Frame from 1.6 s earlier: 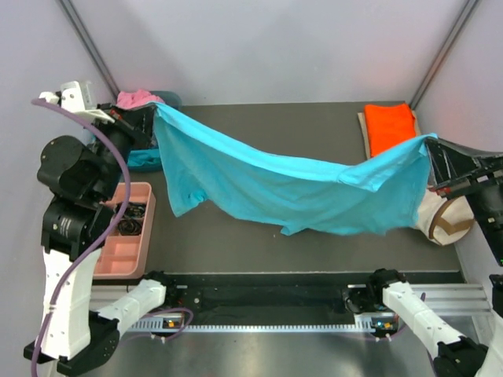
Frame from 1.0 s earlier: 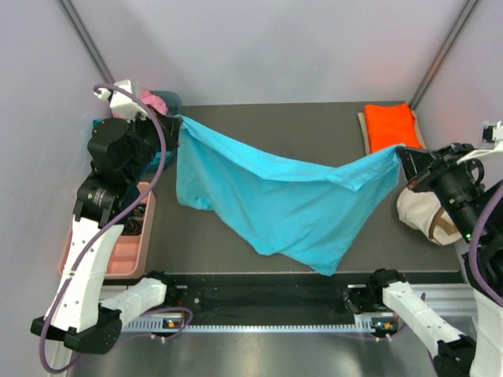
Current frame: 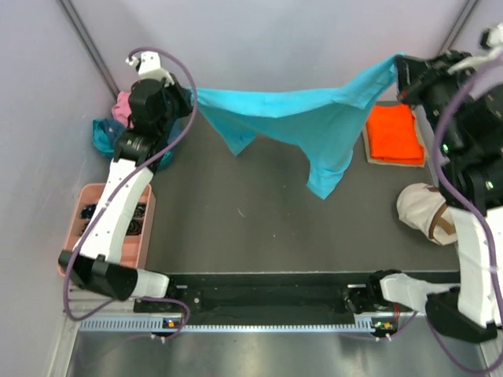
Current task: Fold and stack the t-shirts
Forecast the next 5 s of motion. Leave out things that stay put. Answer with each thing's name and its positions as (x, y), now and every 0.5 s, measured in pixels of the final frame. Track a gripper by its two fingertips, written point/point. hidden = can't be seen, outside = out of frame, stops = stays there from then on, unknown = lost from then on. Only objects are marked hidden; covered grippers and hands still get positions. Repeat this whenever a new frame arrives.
turquoise t-shirt: (303, 118) (302, 169) (297, 171) (288, 113) (284, 108) (278, 149) (276, 166) (276, 168) (275, 171) (273, 174) (272, 175)
robot's left gripper: (188, 91)/(188, 91) (155, 109)/(155, 109) (181, 92)/(181, 92) (177, 41)/(177, 41) (184, 137)/(184, 137) (194, 213)/(194, 213) (186, 204)/(186, 204) (179, 206)/(179, 206) (174, 211)/(181, 207) (173, 204)/(185, 197) (178, 190)/(193, 182)
robot's right gripper: (399, 54)/(399, 54) (474, 94)/(474, 94) (420, 58)/(420, 58) (373, 8)/(373, 8) (360, 111)/(360, 111) (345, 208)/(345, 208) (357, 219)/(357, 219) (368, 216)/(368, 216) (352, 223)/(363, 232) (355, 215)/(367, 224) (354, 181)/(368, 189)

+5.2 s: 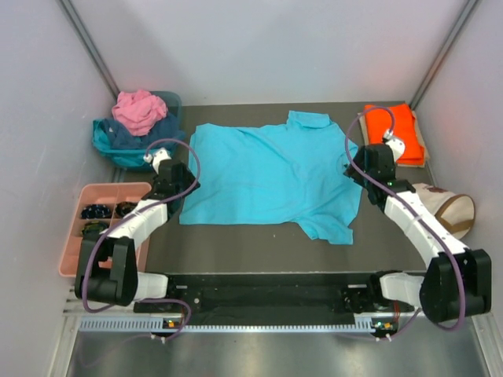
robot's left gripper: (180, 189)/(195, 180) (184, 189)/(198, 180) (185, 191)/(199, 182) (185, 192)/(199, 183) (184, 192)/(198, 184) (183, 193)/(197, 184) (183, 195)/(197, 186) (182, 196)/(196, 187) (183, 181)/(197, 172) (193, 148)/(206, 139) (188, 142)/(201, 134)
robot's right gripper: (351, 168)/(367, 177) (332, 125)/(350, 130) (314, 116)/(329, 116) (324, 124)/(338, 126) (320, 125)/(331, 126) (322, 126)/(322, 126) (326, 125)/(326, 125) (331, 123)/(331, 123) (336, 118)/(352, 121) (342, 143)/(359, 151) (333, 187)/(350, 195)

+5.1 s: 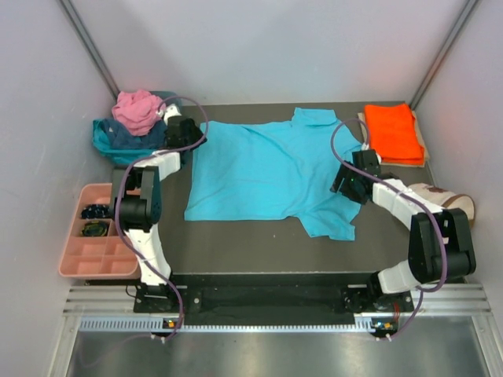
robot's left gripper: (189, 142)/(202, 135) (195, 138)/(207, 131) (194, 132)/(206, 125) (198, 130)/(209, 123) (201, 127)/(201, 127) (199, 127)/(199, 127) (196, 128)/(196, 128) (192, 122)/(192, 122) (190, 123)/(190, 123) (180, 126)/(192, 120) (183, 132)/(195, 126)

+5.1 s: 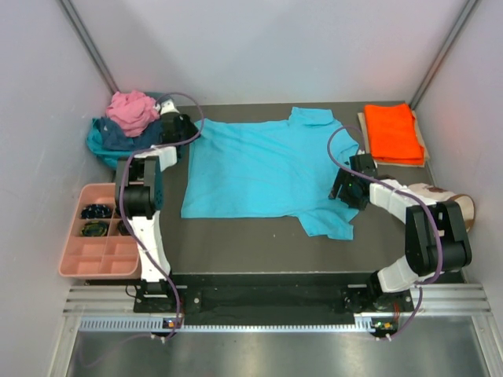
robot's left gripper: (186, 135)/(198, 129) (211, 159)/(224, 155) (210, 181)/(224, 178) (188, 190)/(202, 185) (179, 198)/(193, 193) (180, 199)/(193, 193) (180, 200)/(194, 194) (180, 201)/(193, 196) (179, 212)/(191, 206) (174, 219)/(184, 213) (174, 222)/(182, 216)
robot's right gripper: (331, 198)/(349, 205) (332, 198)/(349, 205) (338, 201)/(356, 209) (338, 223)/(355, 231) (340, 234)/(358, 243) (343, 232)/(360, 242) (345, 232)/(355, 238) (349, 234)/(350, 234) (348, 233)/(348, 233) stops

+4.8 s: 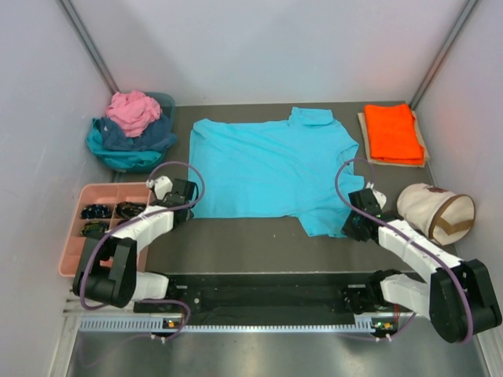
turquoise t-shirt: (274, 170) (274, 170) (274, 170) (274, 170) (274, 170) (275, 168) (275, 164) (275, 160) (275, 157) stops
robot's left gripper: (173, 222)/(182, 217) (174, 218)/(182, 213) (178, 221)/(186, 216) (182, 215)/(186, 212) (185, 211)/(185, 211) (184, 193)/(184, 193) (183, 188)/(183, 188) (182, 181)/(182, 181) (185, 175)/(185, 175) (186, 175)/(186, 175) (188, 169)/(188, 169)
robot's right gripper: (346, 232)/(346, 232) (344, 230)/(344, 230) (344, 230)/(344, 230) (344, 230)/(344, 230) (344, 230)/(344, 230) (344, 215)/(344, 215) (344, 192)/(344, 192) (346, 179)/(346, 179) (349, 168)/(349, 168) (351, 162)/(351, 162) (350, 157)/(350, 157)

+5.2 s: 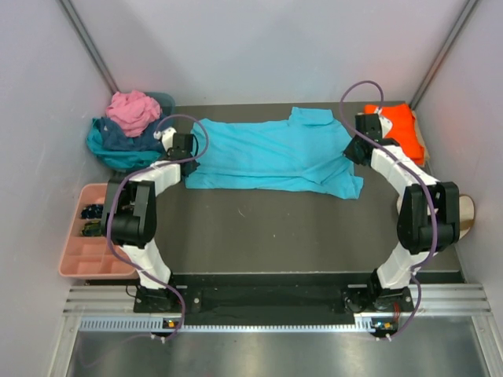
robot's left gripper: (188, 167)/(188, 167) (189, 168)/(189, 167) (181, 166)/(194, 158) (176, 162)/(196, 149) (184, 174)/(204, 161) (183, 178)/(204, 165) stops
robot's right gripper: (350, 156)/(350, 156) (351, 152)/(351, 152) (347, 139)/(354, 144) (342, 147)/(350, 151) (323, 169)/(330, 172) (318, 178)/(327, 181) (315, 175)/(324, 178) (318, 177)/(319, 177) (316, 167)/(316, 167) (310, 158)/(310, 158) (305, 149)/(305, 149)

